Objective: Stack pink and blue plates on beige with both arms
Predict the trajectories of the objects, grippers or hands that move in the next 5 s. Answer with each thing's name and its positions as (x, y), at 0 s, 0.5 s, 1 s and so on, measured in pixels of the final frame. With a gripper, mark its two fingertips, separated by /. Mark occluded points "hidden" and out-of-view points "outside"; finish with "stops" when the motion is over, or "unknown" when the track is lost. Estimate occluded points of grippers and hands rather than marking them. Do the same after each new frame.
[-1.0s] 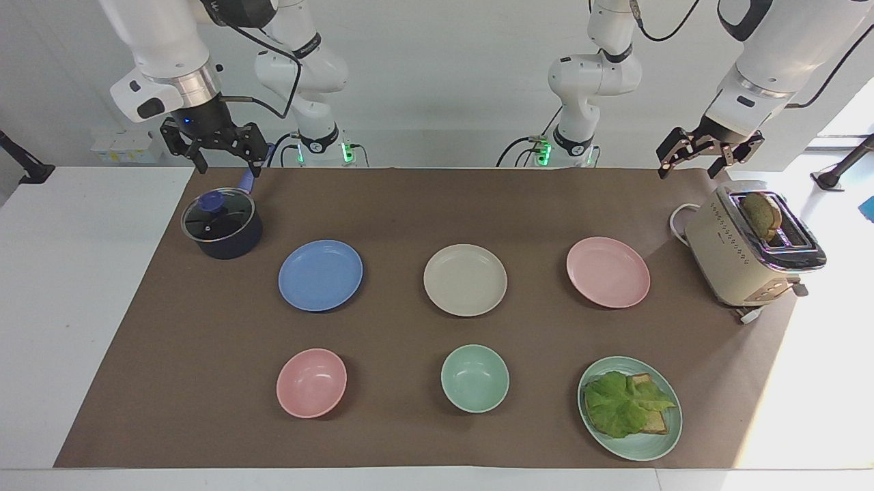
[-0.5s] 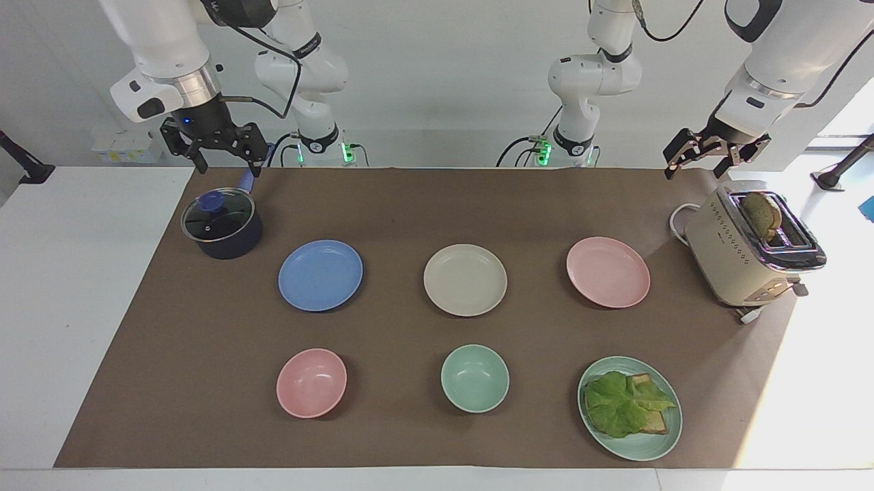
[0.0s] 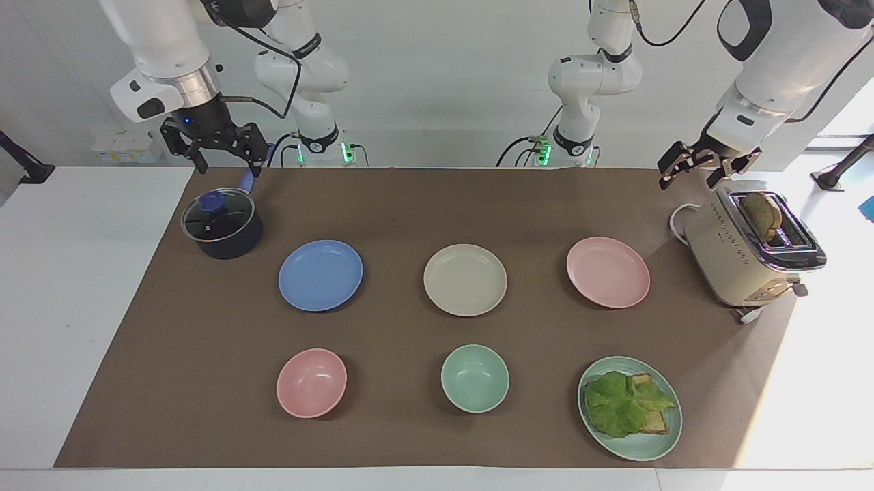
pink plate: (608, 271) (608, 271) (608, 271) (608, 271) (608, 271) (605, 270) (573, 258) (523, 255) (478, 266) (465, 275) (466, 277)
robot's left gripper: (654, 223)/(695, 221) (643, 256)/(680, 252) (649, 267)/(684, 261) (632, 268)/(665, 262) (633, 266)/(651, 262) (640, 255)/(642, 255) (626, 238)/(628, 238) (542, 241)/(544, 241) (499, 257)/(501, 256) (511, 267)/(535, 259) (615, 258)/(652, 253)
robot's right gripper: (206, 170)/(255, 173) (206, 170)/(255, 173) (206, 170)/(255, 173) (206, 170)/(255, 173) (206, 170)/(255, 173) (205, 169)/(254, 173) (204, 169)/(253, 173) (201, 169)/(250, 173) (201, 169)/(250, 173) (201, 171)/(250, 176) (226, 220)/(271, 222)

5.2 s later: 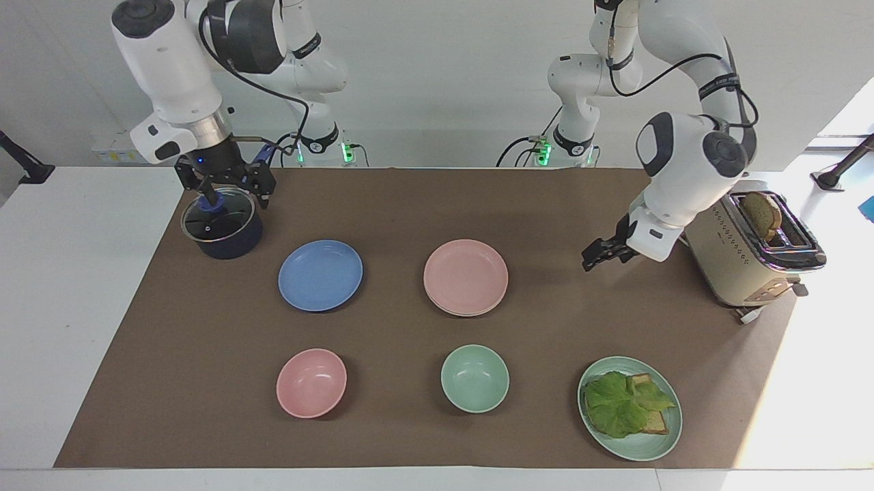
blue plate: (321, 276) (321, 276) (321, 276) (329, 273) (365, 266) (435, 262) (467, 271) stops
robot's left gripper: (646, 234)/(689, 232) (658, 202)/(705, 200) stops
robot's right gripper: (240, 244)/(282, 246) (264, 265)/(299, 264) (271, 278)/(298, 277) (285, 277)/(287, 277) (317, 264)/(318, 264) (395, 264)/(397, 264) (424, 268)/(431, 268) (382, 264)/(418, 263) (260, 232)/(301, 238) (198, 176)/(244, 184) (196, 176)/(244, 185)

